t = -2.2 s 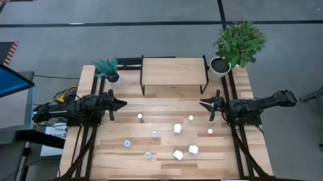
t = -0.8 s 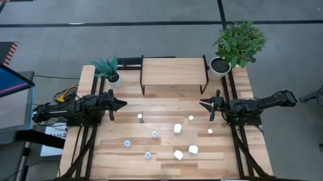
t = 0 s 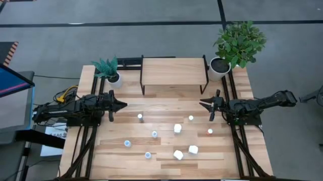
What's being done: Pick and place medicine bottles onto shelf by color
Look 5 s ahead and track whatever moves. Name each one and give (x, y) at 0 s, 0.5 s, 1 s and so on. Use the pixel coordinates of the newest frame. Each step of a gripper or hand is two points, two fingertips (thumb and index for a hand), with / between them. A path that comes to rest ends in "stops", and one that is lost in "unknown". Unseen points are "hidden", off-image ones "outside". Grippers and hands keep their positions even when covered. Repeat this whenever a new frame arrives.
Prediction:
robot's left gripper: (128, 105)/(128, 105) (127, 102)/(128, 107) (127, 104)/(125, 110) (129, 104)/(128, 111) (133, 106)/(132, 112) (133, 107)/(132, 114) (133, 105)/(132, 112) (132, 92)/(133, 98) (133, 99)/(133, 110) (138, 105)/(138, 115) (132, 107)/(132, 117)
robot's right gripper: (199, 103)/(200, 100) (199, 103)/(200, 100) (206, 110)/(205, 107) (214, 103)/(214, 99) (216, 116)/(218, 112) (221, 122)/(224, 119) (218, 123)/(222, 118) (214, 122)/(219, 116) (210, 123)/(215, 118) (211, 127)/(216, 122) (207, 133)/(213, 129)

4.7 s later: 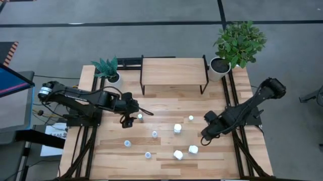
robot's right gripper: (209, 131)/(215, 127) (207, 132)/(213, 129) (207, 132)/(213, 128) (206, 133)/(213, 129) (208, 133)/(211, 131) (204, 136)/(207, 134) (194, 100)/(196, 98) (187, 68)/(189, 67) (187, 62)/(189, 60) (188, 61)/(190, 59) (188, 64)/(190, 62)

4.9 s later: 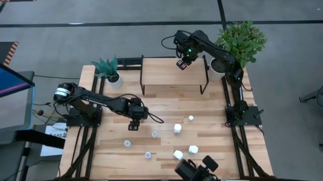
red bottle with white cap: hidden hidden hidden hidden hidden hidden (184, 51) (190, 61) (192, 75) (186, 72) (181, 66)
human hand: outside (208, 180)/(217, 175) (204, 179)/(212, 172) (199, 179)/(207, 169) (195, 177)/(203, 166) (194, 179)/(201, 172) outside outside outside outside outside
robot's right gripper: (188, 64)/(190, 62) (187, 65)/(192, 61) (186, 64)/(191, 58) (183, 70)/(185, 63) (184, 71)/(185, 65) (183, 70)/(184, 67) (179, 59)/(180, 58) (194, 60)/(195, 59) (191, 79)/(193, 79) (185, 71)/(187, 70) (178, 63)/(180, 63)

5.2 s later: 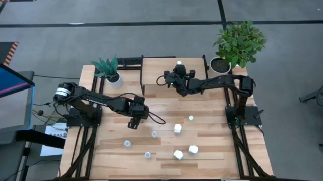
robot's left gripper: (143, 109)/(141, 118) (143, 109)/(141, 118) (143, 109)/(141, 118) (143, 109)/(141, 118) (143, 109)/(140, 118) (140, 110)/(138, 119) (140, 113)/(138, 122) (141, 114)/(139, 120) (141, 115)/(140, 118) (150, 104)/(149, 107) (159, 82)/(159, 85)
robot's right gripper: (177, 64)/(179, 64) (178, 64)/(180, 64) (174, 65)/(180, 65) (173, 63)/(181, 63) (181, 61)/(189, 58) (208, 114)/(213, 111) (212, 126)/(216, 122) (210, 127)/(214, 124) stops

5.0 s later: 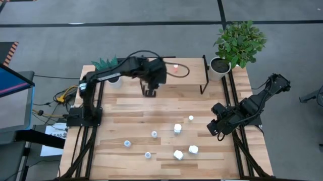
blue bottle with white cap: (160, 83) hidden hidden hidden hidden (165, 76) stops
robot's left gripper: (159, 82)/(159, 85) (169, 76)/(169, 79) (168, 73)/(168, 76) (166, 73)/(166, 76) (165, 72)/(165, 77) (163, 69)/(163, 77) (152, 68)/(152, 77) (146, 71)/(146, 80) (137, 69)/(137, 79) (124, 74)/(124, 83) (120, 75)/(120, 85)
robot's right gripper: (209, 127)/(213, 124) (209, 126)/(213, 124) (208, 127)/(211, 125) (208, 127)/(211, 125) (208, 127)/(211, 125) (208, 127)/(211, 125) (203, 127)/(205, 122) (197, 123)/(201, 115) (192, 123)/(195, 115) (190, 122)/(193, 114) (191, 119)/(193, 115)

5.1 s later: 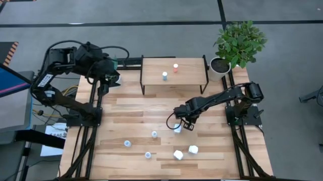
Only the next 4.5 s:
robot's right gripper: (192, 119)/(193, 116) (185, 107)/(186, 104) (182, 83)/(184, 80) (182, 76)/(183, 73) (182, 77)/(182, 72) (182, 77)/(183, 71) (181, 77)/(182, 70) (182, 70)/(185, 63) (199, 90)/(203, 84) (186, 89)/(190, 86)

